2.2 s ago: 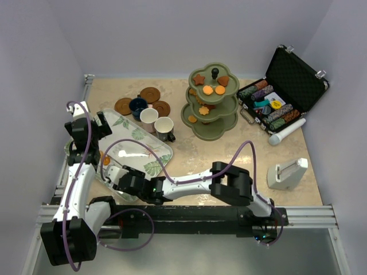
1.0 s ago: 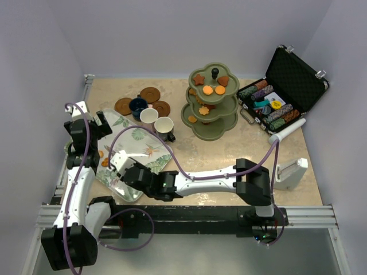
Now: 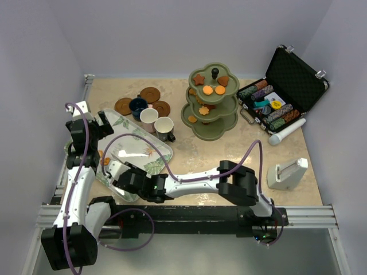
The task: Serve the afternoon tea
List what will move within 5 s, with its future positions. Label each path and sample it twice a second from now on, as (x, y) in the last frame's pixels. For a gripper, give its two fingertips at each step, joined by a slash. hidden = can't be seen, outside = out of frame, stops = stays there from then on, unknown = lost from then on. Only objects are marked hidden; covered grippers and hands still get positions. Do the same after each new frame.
metal tongs: (124, 175) (123, 176) hidden hidden hidden hidden (181, 168) hidden hidden hidden hidden
orange pretzel cookie: (106, 162) (106, 162) (115, 154) (126, 147) hidden hidden (161, 160) hidden hidden hidden hidden
robot's right gripper: (127, 179)/(132, 170) (127, 179)/(131, 170) (130, 175)/(133, 168) (142, 165)/(147, 159) (159, 166)/(165, 161) (178, 172)/(183, 168) (182, 169)/(188, 164) (175, 172)/(182, 165) (173, 171)/(181, 164) (172, 174)/(178, 166) (172, 175)/(178, 167)

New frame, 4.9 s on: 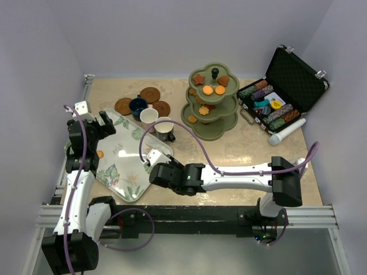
robot's right gripper: (171, 175)/(177, 167) (171, 176)/(177, 168) (172, 177)/(176, 171) (174, 173)/(179, 168) (178, 171)/(183, 166) (173, 165)/(180, 160) (172, 169)/(178, 163) (176, 171)/(181, 164) (175, 171)/(180, 165) (167, 171)/(173, 165) (169, 173)/(175, 167)

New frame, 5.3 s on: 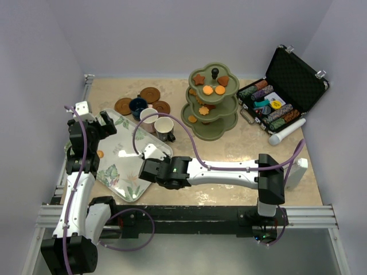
metal tongs: hidden hidden (165, 170) (165, 170) (167, 171) (171, 163) (176, 145) (178, 135) (174, 134) (174, 139) (173, 142)
robot's left gripper: (91, 125)/(111, 119) (91, 125)/(111, 119) (99, 123)/(119, 120) (103, 123)/(123, 121) (106, 123)/(126, 122) (113, 120)/(131, 122) (136, 115)/(147, 132) (143, 121)/(150, 140) (149, 133)/(151, 142) (153, 145)/(153, 145) (155, 151)/(155, 151)
robot's right gripper: (170, 172)/(174, 167) (170, 168)/(178, 162) (165, 161)/(177, 147) (167, 166)/(176, 150) (169, 166)/(172, 159) (172, 162)/(172, 162) (172, 134)/(173, 134) (181, 128)/(181, 128) (179, 129)/(179, 129) (176, 137)/(181, 128) (179, 145)/(189, 123)

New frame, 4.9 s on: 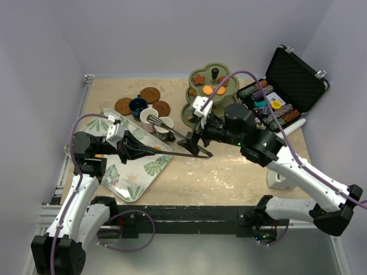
metal tongs: (174, 143) (172, 140) (170, 144) (170, 147) (170, 146) (171, 147) (172, 142) (178, 138) (182, 135) hidden hidden
robot's left gripper: (155, 152)/(155, 152) (155, 147)/(155, 147) (155, 152)/(155, 152) (154, 156)/(154, 156) (154, 157)/(154, 157) (155, 151)/(155, 152) (156, 137)/(156, 151) (149, 126)/(154, 139) (134, 109)/(144, 121) (103, 106)/(118, 108) (97, 105)/(113, 105)
robot's right gripper: (178, 142)/(189, 121) (183, 157)/(191, 134) (186, 157)/(195, 136) (186, 158)/(193, 135) (180, 160)/(184, 140) (180, 156)/(182, 145) (182, 153)/(183, 146) (184, 147)/(187, 142) (189, 144)/(191, 141) (173, 161)/(176, 158) (176, 169)/(180, 165)

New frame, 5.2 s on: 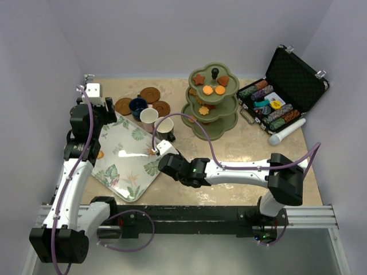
metal tongs: hidden hidden hidden hidden hidden hidden (175, 140) (191, 128) (197, 133) (202, 134) (206, 135)
orange pretzel cookie: (155, 151) (155, 151) (155, 151) (155, 151) (155, 151) (152, 141) (160, 123) (180, 109) (187, 117) (192, 119) (196, 122)
robot's right gripper: (174, 169)/(179, 163) (170, 172)/(177, 165) (170, 173)/(178, 165) (170, 172)/(178, 165) (171, 174)/(177, 168) (172, 169)/(178, 164) (176, 145)/(183, 141) (195, 139)/(202, 135) (200, 143)/(206, 139) (208, 140)/(214, 138) (208, 142)/(215, 139)

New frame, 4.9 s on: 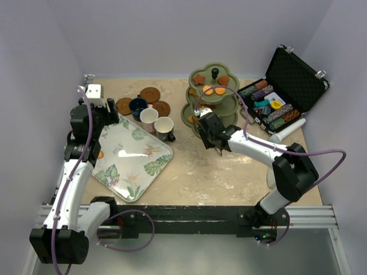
metal tongs: (206, 135) (206, 135) (200, 130) (194, 126) (181, 121) (141, 130) (126, 157) hidden hidden hidden hidden
robot's right gripper: (208, 142)/(214, 139) (207, 142)/(216, 138) (202, 137)/(209, 134) (194, 135)/(201, 131) (182, 130)/(188, 127) (142, 139)/(148, 133) (132, 164)/(137, 157) (122, 166)/(128, 158) (119, 167)/(125, 158) (119, 171)/(124, 162) (121, 170)/(125, 163)

